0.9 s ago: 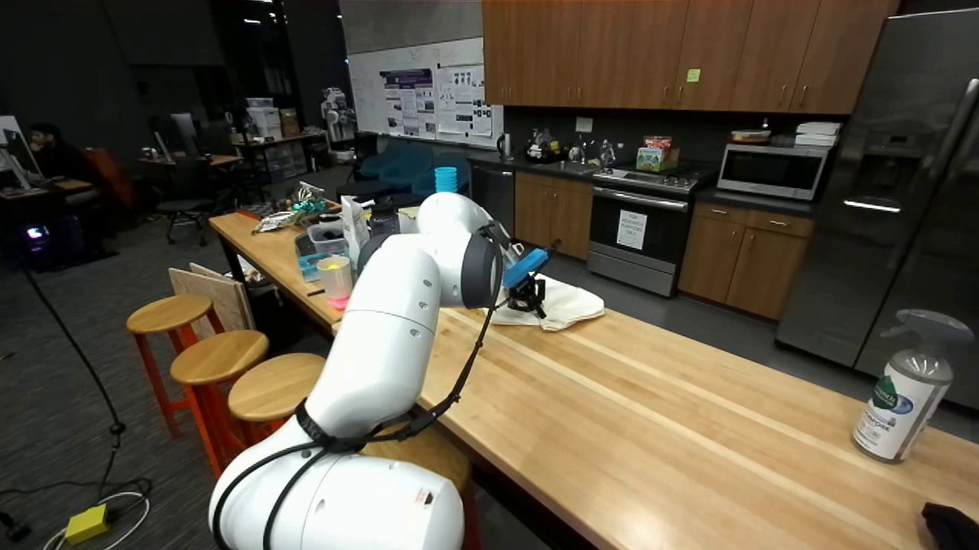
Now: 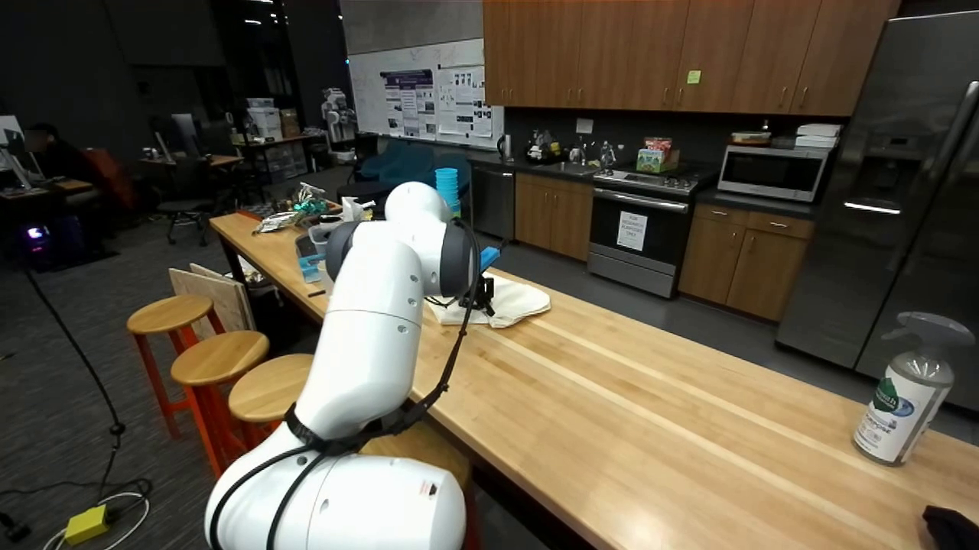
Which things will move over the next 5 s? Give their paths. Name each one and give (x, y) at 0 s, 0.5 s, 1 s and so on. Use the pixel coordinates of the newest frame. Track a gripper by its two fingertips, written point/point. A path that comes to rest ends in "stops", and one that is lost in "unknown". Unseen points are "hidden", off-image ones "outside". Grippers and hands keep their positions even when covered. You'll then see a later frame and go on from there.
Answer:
white cloth towel: (493, 301) (492, 303) (503, 305) (492, 313) (467, 325) (470, 331) (474, 336) (478, 347) (484, 383) (532, 435) (575, 471)
gripper: (493, 314)/(493, 314) (494, 318)/(494, 318) (517, 317)/(516, 318) (491, 325)/(491, 325) (464, 346)/(463, 346) (477, 361)/(476, 361) (492, 361)/(492, 361) (467, 368)/(467, 368) (470, 413)/(470, 413) (495, 494)/(495, 494) (564, 502)/(564, 502)

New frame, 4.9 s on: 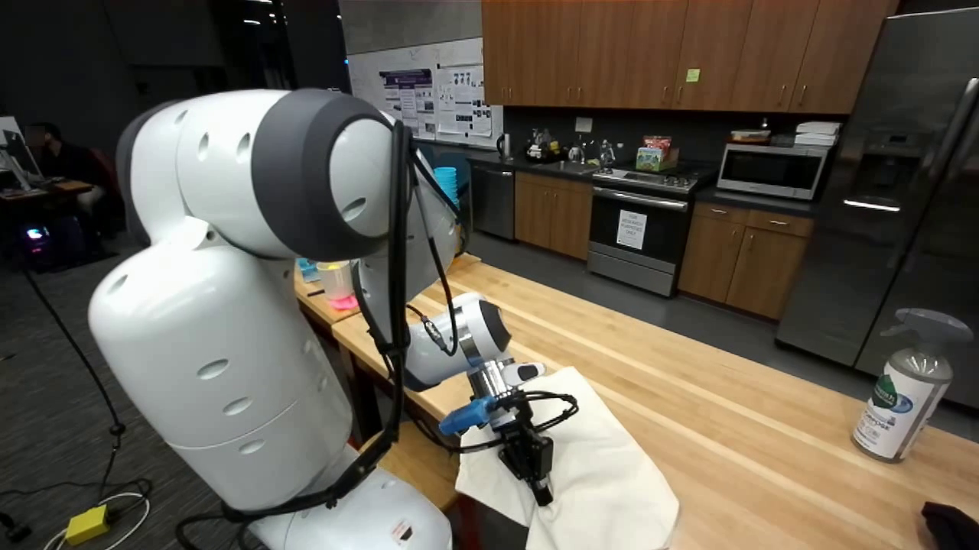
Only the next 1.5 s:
white cloth towel: (569, 472) (590, 467) (584, 458) (558, 381)
gripper: (549, 503)/(549, 503) (578, 501)/(577, 501) (578, 478)/(578, 478) (551, 378)/(551, 378)

